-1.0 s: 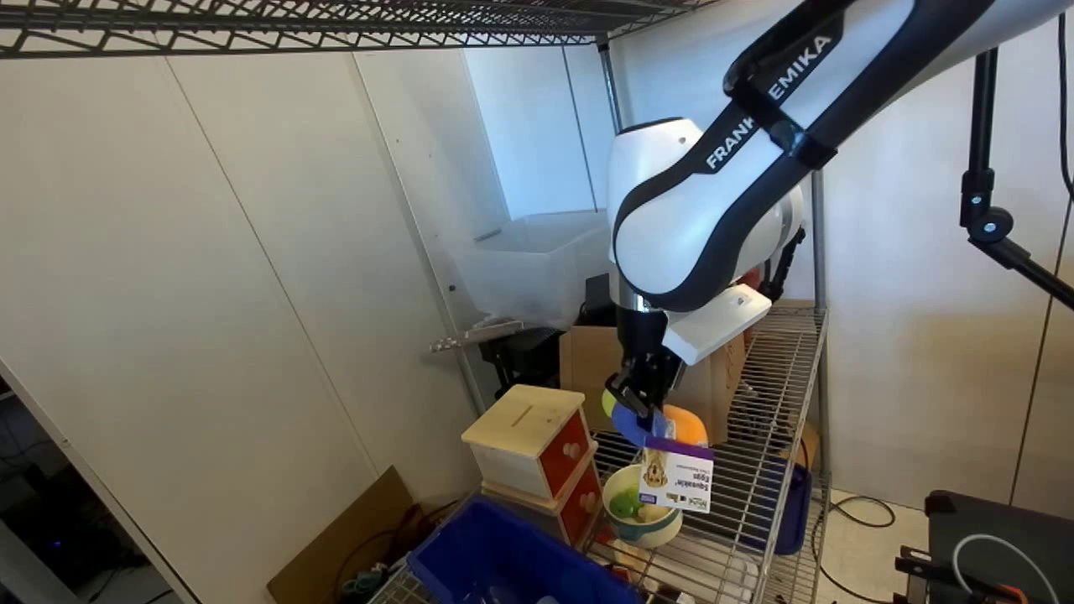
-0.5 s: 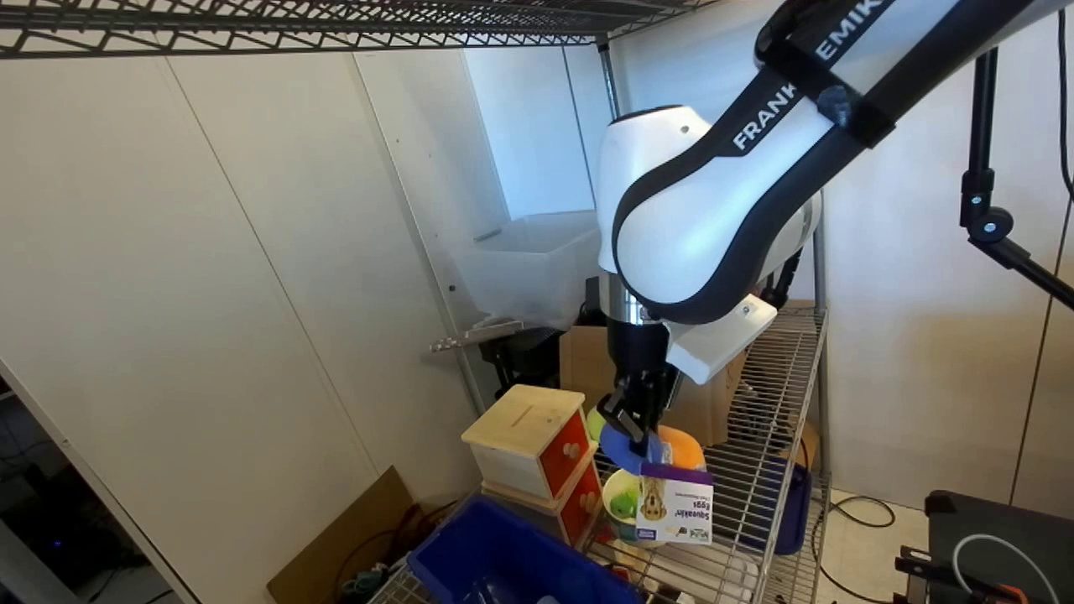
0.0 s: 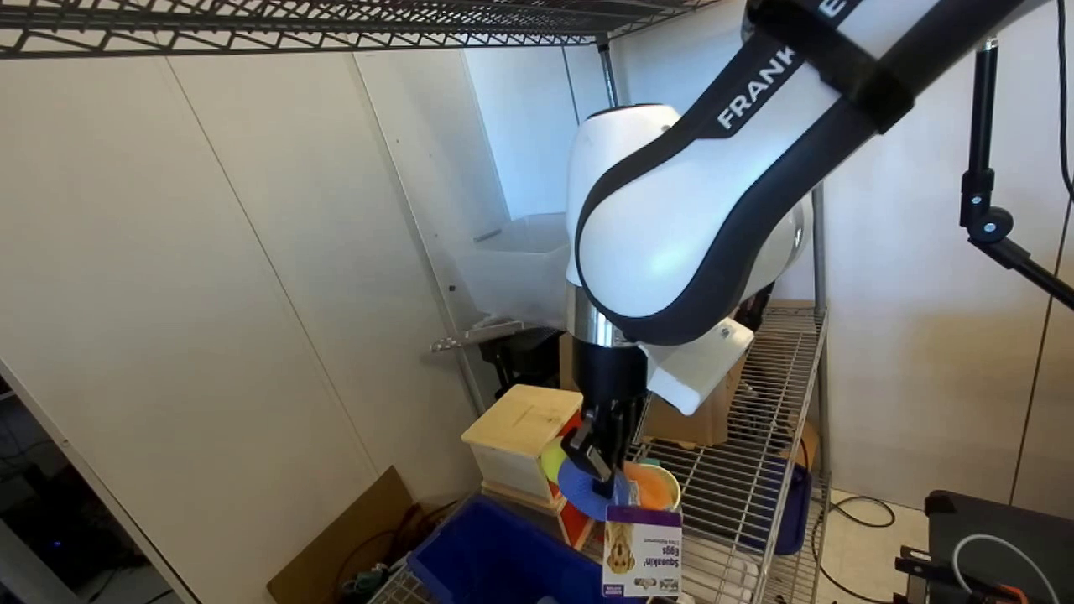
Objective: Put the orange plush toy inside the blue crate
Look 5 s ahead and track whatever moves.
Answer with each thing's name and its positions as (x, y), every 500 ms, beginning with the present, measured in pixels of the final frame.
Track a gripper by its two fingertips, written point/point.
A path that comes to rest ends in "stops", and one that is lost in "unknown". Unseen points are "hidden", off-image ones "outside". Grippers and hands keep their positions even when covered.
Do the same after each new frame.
orange, blue and green plush egg toy with card label: (619, 515) (596, 550) (596, 575) (596, 581) hidden hidden hidden hidden hidden hidden hidden
gripper: (611, 483)/(604, 491) (592, 526)/(586, 535) (602, 557)/(592, 571) (597, 558)/(586, 574) (601, 531)/(568, 576) (603, 511)/(565, 561) (662, 464)/(623, 512) (729, 455)/(700, 510) (763, 441)/(739, 499) stops

